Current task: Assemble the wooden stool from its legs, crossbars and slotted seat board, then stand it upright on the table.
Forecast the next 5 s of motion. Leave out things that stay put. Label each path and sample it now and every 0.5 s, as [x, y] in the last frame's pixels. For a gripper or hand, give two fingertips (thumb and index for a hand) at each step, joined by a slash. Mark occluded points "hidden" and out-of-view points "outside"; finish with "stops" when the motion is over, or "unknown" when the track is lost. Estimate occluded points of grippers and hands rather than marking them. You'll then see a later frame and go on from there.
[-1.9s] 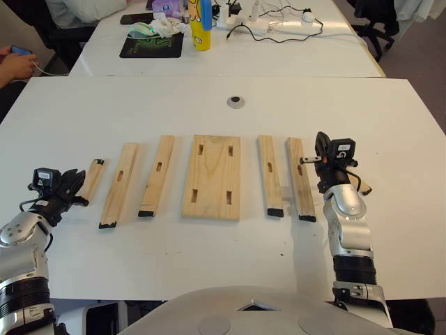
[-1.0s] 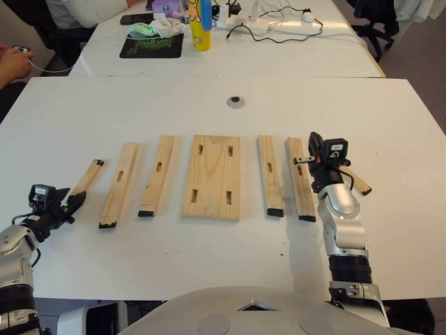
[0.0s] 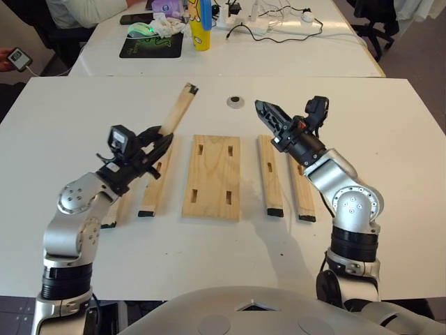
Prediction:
short wooden crossbar: [176, 114] [215, 107] [225, 119] [222, 117] [223, 116] [284, 110] [291, 135] [285, 148] [286, 149] [284, 151] [281, 154]
smartphone with white cable: [19, 59] [17, 59] [17, 58] [17, 58] [17, 58] [15, 53] [16, 49] [17, 48] [20, 49] [22, 50] [23, 52]
left gripper: [162, 126]/[173, 134] [199, 121]/[210, 129] [210, 131]/[221, 140] [206, 129]/[217, 139] [201, 127]/[216, 140] [167, 114]/[179, 120] [152, 120]/[158, 121] [147, 124]/[151, 124] stops
right gripper: [255, 102]/[258, 100] [238, 96]/[240, 94] [229, 91]/[236, 100] [233, 94]/[241, 92] [237, 90]/[246, 87] [297, 87]/[308, 84] [304, 113]/[314, 109] [296, 128]/[304, 123] [298, 130]/[306, 126] [293, 133]/[300, 129] [284, 139]/[291, 135]
hand of person with phone on the right: outside outside outside outside outside [11, 22]/[14, 46] [11, 45]/[28, 51] [12, 48]/[32, 52] [17, 49]/[33, 53] [20, 48]/[34, 53] [22, 50]/[36, 55]
hand of person with phone on the left: [13, 49]/[14, 67] [10, 49]/[11, 67] [10, 48]/[12, 66] [10, 48]/[12, 66] [10, 48]/[12, 66] [5, 52]/[12, 65] [5, 45]/[10, 54] [6, 44]/[10, 51] [10, 47]/[13, 53] [12, 47]/[14, 53] [13, 49]/[15, 55]

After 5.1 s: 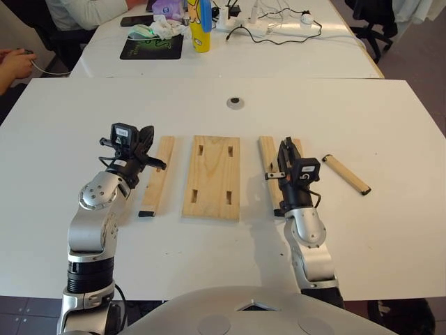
short wooden crossbar: [280, 155] [280, 155] [281, 155] [280, 155] [279, 156] [279, 156] [279, 156] [277, 131] [278, 76] [260, 54] [220, 58]
slotted wooden leg: [273, 175] [274, 176] [275, 176] [275, 176] [275, 176] [275, 176] [275, 176] [277, 159] [272, 114] [252, 99] [218, 108]
left gripper: [149, 126]/[154, 126] [148, 125]/[153, 125] [147, 123]/[152, 123] [146, 125]/[150, 125] [140, 131]/[145, 130] [138, 133]/[143, 133] [139, 133]/[144, 133] [139, 133]/[144, 133] [152, 131]/[156, 131] [175, 120]/[178, 128] [190, 89]/[190, 117]
right gripper: [283, 140]/[289, 137] [284, 143]/[292, 137] [294, 138]/[305, 131] [339, 107]/[353, 105] [308, 154]/[328, 149] [273, 191]/[294, 183] [271, 194]/[291, 186] [275, 173]/[296, 167] [274, 134]/[297, 129] [261, 124]/[284, 115] [238, 137]/[259, 119]

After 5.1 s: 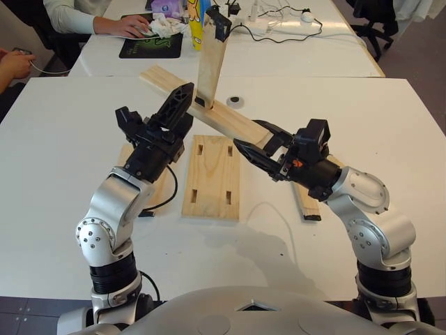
short wooden crossbar: [212, 59] [209, 66] [205, 71] [208, 90] [203, 112] [196, 134] [191, 153] [194, 159] [197, 157] [197, 169] [197, 166]
slotted wooden leg: [211, 110] [211, 114] [213, 118] [197, 123] [182, 133] [166, 144] [154, 154] [153, 156] [151, 153] [152, 162] [155, 160]
left gripper: [193, 83]/[192, 115] [176, 84]/[177, 110] [173, 89]/[174, 110] [166, 93]/[167, 113] [157, 104]/[153, 121] [147, 118]/[138, 131] [140, 130]/[125, 140] [140, 135]/[122, 144] [139, 131]/[120, 142] [145, 141]/[125, 149] [147, 137]/[128, 144]
right gripper: [233, 140]/[254, 120] [233, 142]/[252, 122] [233, 144]/[252, 124] [235, 138]/[252, 115] [265, 129]/[279, 113] [303, 118]/[312, 113] [333, 109]/[339, 111] [334, 103]/[339, 104] [337, 98]/[342, 99] [337, 95]/[342, 96] [338, 93]/[343, 94]

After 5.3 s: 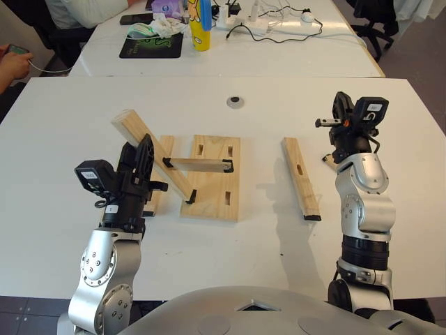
short wooden crossbar: [198, 165] [198, 157] [195, 162] [195, 164] [201, 171] [198, 169] [198, 177] [202, 185] [216, 182] [209, 177] [202, 177]
slotted wooden leg: [156, 158] [152, 151] [151, 158] [149, 156] [156, 164] [153, 166] [154, 170] [157, 174] [175, 165] [168, 161] [162, 157]
slotted wooden seat board: [212, 178] [212, 178] [212, 178] [212, 178] [213, 178] [213, 178] [211, 178] [211, 179] [223, 177] [221, 175] [218, 176]
left gripper: [148, 134]/[130, 142] [143, 127]/[123, 137] [140, 138]/[121, 147] [142, 138]/[120, 147] [148, 145]/[127, 154] [144, 148]/[123, 157] [148, 157]/[127, 166] [156, 165]/[135, 172] [176, 155]/[155, 159] [160, 144]/[137, 148] [114, 112]/[89, 113]
right gripper: [339, 91]/[344, 93] [334, 90]/[339, 90] [334, 88]/[339, 89] [337, 87]/[341, 88] [339, 89]/[343, 90] [338, 87]/[342, 88] [337, 86]/[341, 87] [338, 88]/[342, 89] [337, 89]/[342, 90] [335, 90]/[339, 91] [320, 93]/[325, 94]

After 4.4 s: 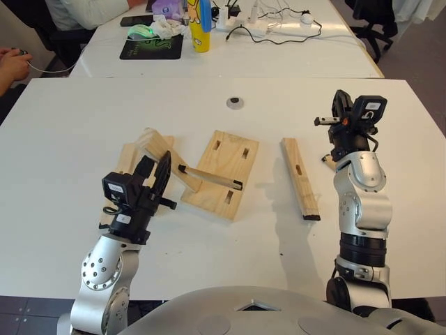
short wooden crossbar: [210, 177] [203, 177] [198, 177] [198, 177] [198, 177] [198, 177] [198, 177] [224, 178] stops
slotted wooden leg: [169, 161] [164, 158] [159, 155] [160, 155] [160, 155] [160, 155] [160, 155] [180, 166] stops
left gripper: [169, 151]/[147, 155] [123, 118]/[99, 120] [98, 107]/[73, 104] [149, 170]/[134, 158] [174, 187]/[163, 175] [176, 190]/[166, 178] [172, 187]/[162, 175] [193, 193]/[184, 181] [176, 177]/[164, 165] [130, 172]/[106, 166] [130, 184]/[100, 178]
right gripper: [338, 89]/[342, 91] [323, 92]/[328, 93] [313, 95]/[318, 95] [321, 96]/[325, 96] [317, 97]/[322, 97] [317, 96]/[321, 96] [316, 98]/[320, 98] [316, 99]/[320, 99] [320, 97]/[324, 98] [323, 101]/[327, 102] [326, 103]/[330, 103]
hand of person with phone on the left: [11, 48]/[12, 54] [10, 48]/[11, 54] [9, 48]/[12, 54] [11, 47]/[14, 53] [11, 47]/[13, 54] [8, 46]/[14, 62] [8, 46]/[15, 64] [8, 45]/[15, 63] [6, 43]/[15, 61] [11, 43]/[13, 52] [15, 44]/[11, 50]

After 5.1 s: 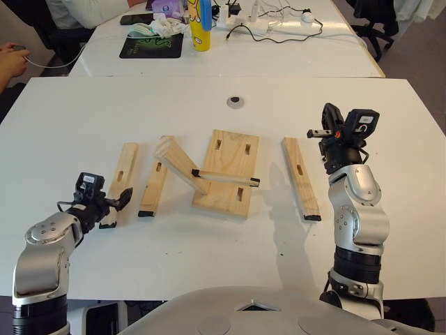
slotted wooden leg: [119, 185] [122, 184] [123, 184] [123, 184] [123, 183] [118, 145] [131, 84] [162, 33] [213, 53] [230, 64] [228, 72]
left gripper: [132, 188]/[102, 181] [130, 188]/[112, 184] [125, 184]/[116, 183] [127, 183]/[113, 182] [130, 187]/[112, 185] [125, 156]/[106, 154] [139, 91]/[120, 94] [167, 39]/[147, 42] [210, 83]/[190, 72] [224, 103]/[205, 86] [222, 110]/[204, 93]
right gripper: [326, 103]/[330, 103] [326, 103]/[330, 103] [327, 99]/[331, 99] [327, 98]/[331, 98] [326, 98]/[330, 98] [327, 91]/[332, 92] [310, 52]/[317, 47] [285, 5]/[313, 0] [279, 1]/[326, 0] [278, 0]/[316, 0] [284, 0]/[302, 0]

